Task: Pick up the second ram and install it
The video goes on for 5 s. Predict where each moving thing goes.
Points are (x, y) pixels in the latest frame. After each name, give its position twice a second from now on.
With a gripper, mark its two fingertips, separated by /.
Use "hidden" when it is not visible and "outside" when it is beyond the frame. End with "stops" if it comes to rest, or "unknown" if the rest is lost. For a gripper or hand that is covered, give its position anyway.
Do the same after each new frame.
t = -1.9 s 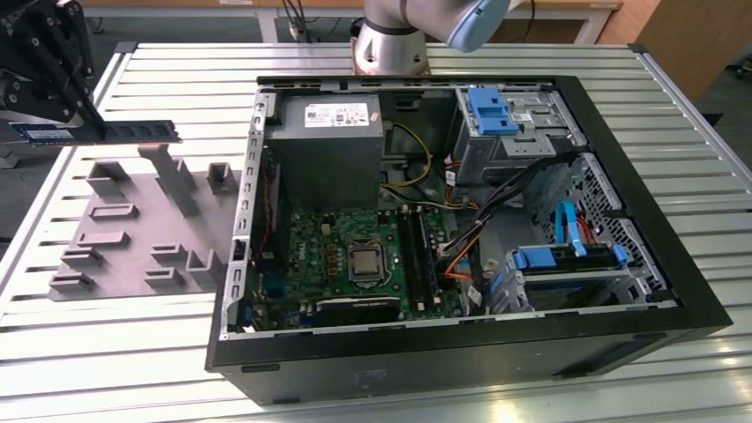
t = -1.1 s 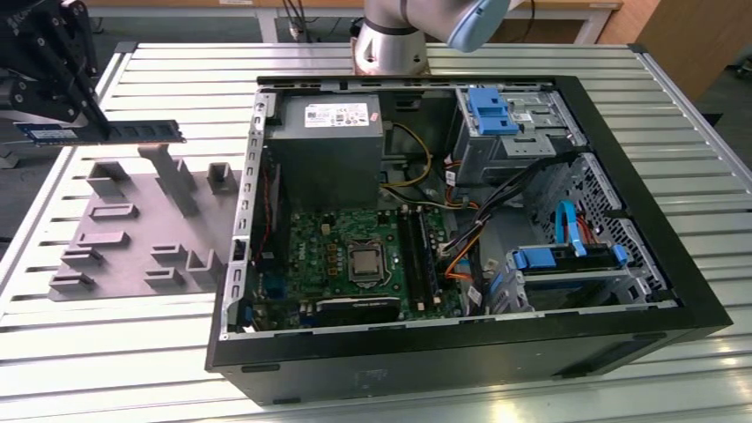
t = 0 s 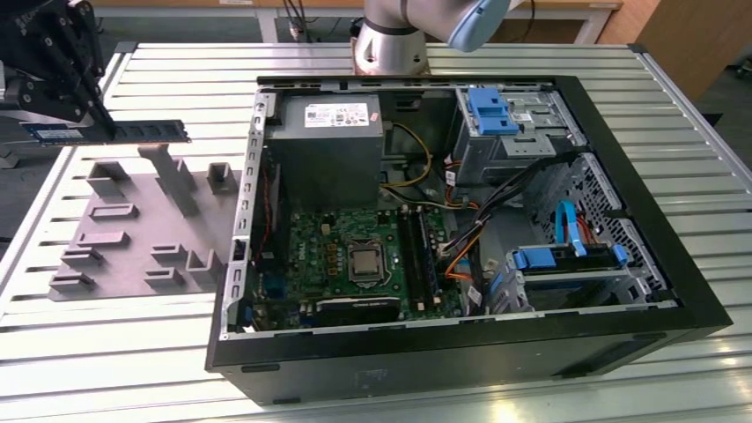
blue RAM stick: (106, 133) (109, 133) (111, 133) (113, 133) (115, 133) (117, 132) (120, 132) (122, 132) (125, 132) stops
gripper: (111, 153)/(110, 157) (113, 153)/(112, 157) (116, 153)/(115, 156) (118, 153)/(117, 156) (120, 153)/(119, 156) (123, 153)/(121, 156) (125, 153)/(124, 156) (127, 153)/(126, 156) stops

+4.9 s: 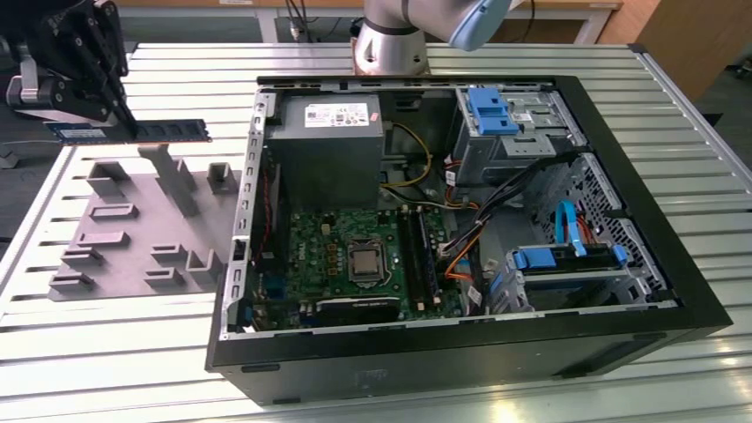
blue RAM stick: (128, 132) (130, 132) (132, 132) (135, 132) (137, 132) (140, 132) (152, 131) (163, 130) (173, 130) (182, 130) (189, 130)
gripper: (132, 153)/(131, 156) (134, 153)/(133, 156) (136, 152)/(135, 156) (138, 152)/(137, 155) (140, 152)/(139, 155) (144, 152)/(143, 155) (154, 152)/(153, 155) (166, 151)/(165, 154) (175, 151)/(175, 154) (184, 151)/(183, 154) (191, 150)/(190, 153)

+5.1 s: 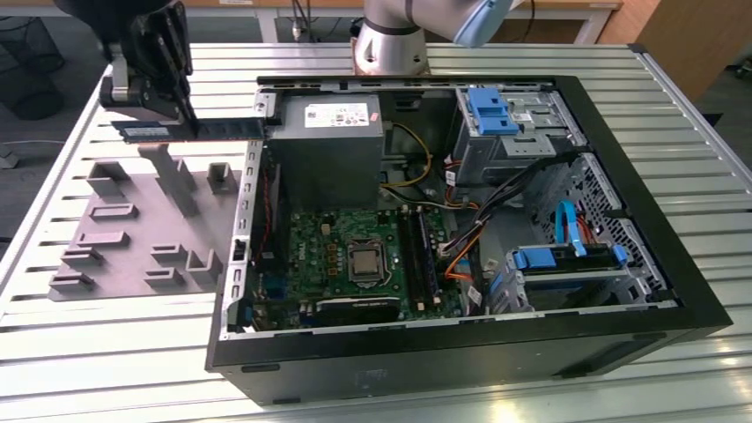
blue RAM stick: (190, 130) (199, 129) (207, 129) (215, 129) (223, 129) (234, 129) (246, 129) (257, 128) (268, 128) (281, 128) (294, 127)
gripper: (192, 150)/(192, 153) (200, 150)/(200, 153) (208, 150)/(207, 153) (214, 149)/(214, 152) (222, 149)/(221, 152) (232, 149)/(232, 152) (244, 148)/(243, 151) (255, 148)/(255, 151) (266, 147)/(266, 150) (278, 147)/(277, 150) (293, 146)/(293, 149)

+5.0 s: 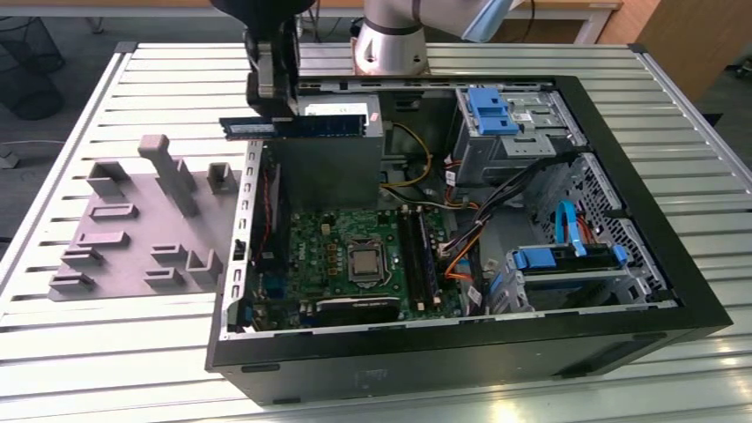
blue RAM stick: (294, 127) (314, 127) (333, 127) (352, 126) (371, 125) (390, 125) (407, 125) (424, 125) (431, 125) stops
gripper: (293, 146)/(293, 149) (314, 145)/(314, 148) (332, 144)/(332, 147) (349, 144)/(349, 146) (365, 143)/(366, 146) (382, 142)/(382, 145) (399, 141)/(399, 144) (416, 141)/(416, 144) (421, 140)/(422, 143) stops

